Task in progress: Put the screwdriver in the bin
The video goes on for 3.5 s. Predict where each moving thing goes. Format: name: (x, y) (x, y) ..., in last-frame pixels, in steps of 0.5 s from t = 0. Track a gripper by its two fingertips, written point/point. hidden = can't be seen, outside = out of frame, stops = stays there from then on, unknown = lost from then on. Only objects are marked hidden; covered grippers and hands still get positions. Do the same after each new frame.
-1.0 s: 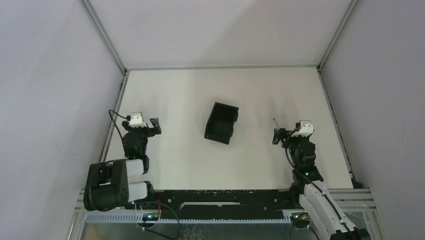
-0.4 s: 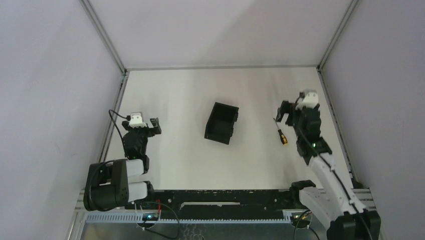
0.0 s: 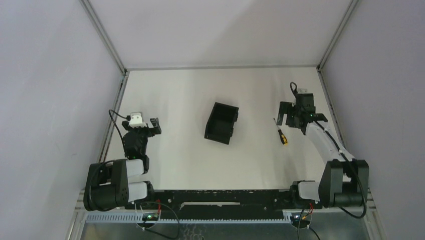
black and yellow screwdriver: (281, 133) (281, 133) (280, 131) (251, 123) (225, 118) (223, 122) (223, 126) (221, 127)
right gripper: (279, 125)/(290, 127) (276, 135)/(288, 136) (278, 136)/(282, 136) (248, 126)/(253, 126) (223, 121)/(227, 121) (220, 124)/(226, 124) (223, 122)/(236, 124) (253, 113)/(266, 115)

